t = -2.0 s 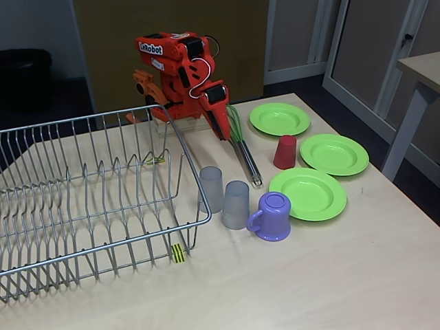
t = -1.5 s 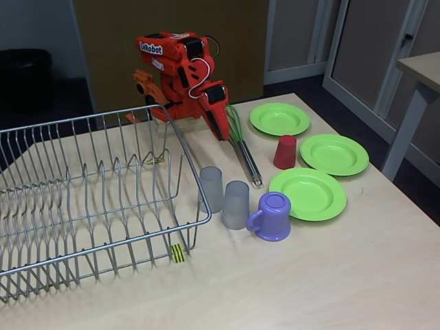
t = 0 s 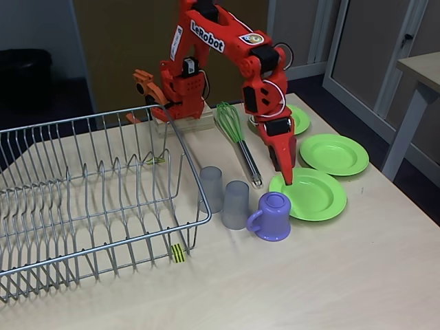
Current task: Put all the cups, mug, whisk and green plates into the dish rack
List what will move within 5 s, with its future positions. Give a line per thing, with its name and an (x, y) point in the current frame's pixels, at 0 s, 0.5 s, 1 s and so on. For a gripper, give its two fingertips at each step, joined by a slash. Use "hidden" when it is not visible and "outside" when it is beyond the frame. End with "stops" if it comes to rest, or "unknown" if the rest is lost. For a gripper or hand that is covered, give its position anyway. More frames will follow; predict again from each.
purple mug: (271, 217) (271, 218) (271, 219) (278, 218) (281, 193) (188, 164) (59, 209) (57, 241) (61, 245) stops
gripper: (282, 173)/(291, 190) (282, 188)/(288, 209) (272, 202)/(277, 223) (273, 209)/(278, 223) (298, 181)/(312, 187) (183, 153)/(188, 157) (64, 193)/(56, 206) (59, 224)/(53, 240) (53, 216)/(41, 239) (117, 161)/(111, 176) (240, 155)/(235, 170)

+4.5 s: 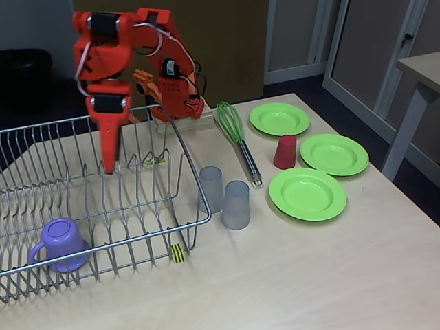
translucent grey cup: (236, 205) (236, 205) (236, 205) (233, 205) (229, 206) (237, 203) (233, 183) (170, 173) (112, 205) (107, 225) (105, 226)
gripper: (117, 161)/(111, 176) (240, 155)/(235, 170) (265, 186)/(256, 205) (251, 192)/(240, 210) (242, 195)/(231, 211) (242, 194)/(238, 203) (267, 175)/(272, 182) (153, 147)/(154, 151) (119, 196)/(118, 207) (109, 207)/(108, 222) (101, 190)/(99, 216)

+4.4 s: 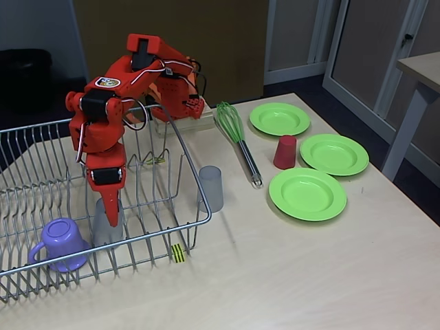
translucent grey cup: (210, 190) (210, 190) (210, 190) (210, 190) (210, 190) (214, 188) (220, 184) (219, 158) (158, 179) (140, 219) (140, 232)
gripper: (112, 208)/(111, 220) (103, 197)/(101, 224) (158, 139)/(166, 151) (219, 152)/(230, 177) (210, 162)/(219, 188) (207, 173)/(214, 194) (214, 175)/(218, 184) (225, 147)/(235, 151) (140, 173)/(145, 180) (139, 207)/(143, 216) (136, 219)/(140, 229)

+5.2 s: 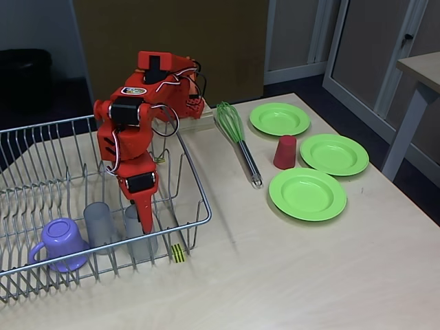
small red cup: (285, 153) (285, 153) (285, 153) (285, 153) (285, 153) (285, 153) (284, 152) (279, 130) (222, 129) (191, 161) (169, 200)
gripper: (137, 217)/(142, 230) (133, 209)/(142, 232) (163, 153)/(178, 168) (262, 118)/(268, 133) (285, 118)/(284, 133) (293, 134)/(293, 150) (288, 144)/(289, 154) (283, 124)/(287, 130) (220, 123)/(228, 127) (161, 163)/(167, 170) (161, 193)/(167, 202)

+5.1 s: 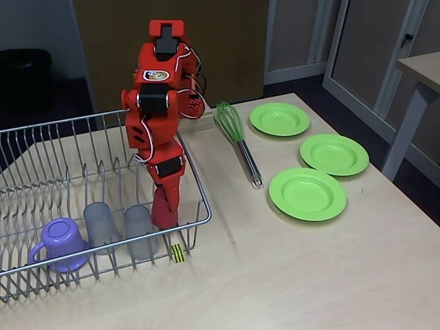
small red cup: (164, 208) (167, 218) stops
gripper: (161, 197)/(167, 206) (162, 204)/(171, 220) (156, 199)/(167, 221) (155, 167)/(168, 182) (209, 127)/(200, 138) (271, 138)/(252, 150) (258, 151)/(233, 164) (267, 160)/(242, 173) (267, 165)/(252, 173) (260, 168)/(249, 173) (255, 172)/(251, 174)

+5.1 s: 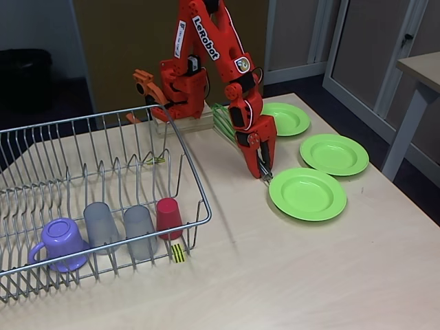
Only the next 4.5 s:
green whisk with metal handle: (241, 142) (232, 133) (235, 146) (236, 165) stops
gripper: (255, 172)/(252, 174) (246, 157)/(243, 159) (255, 137)/(254, 137) (258, 142)/(258, 142) (249, 160)/(248, 160) (255, 167)/(243, 173) (229, 161)/(230, 163) (227, 162)/(250, 169) (227, 178)/(253, 181) (224, 195)/(234, 197)

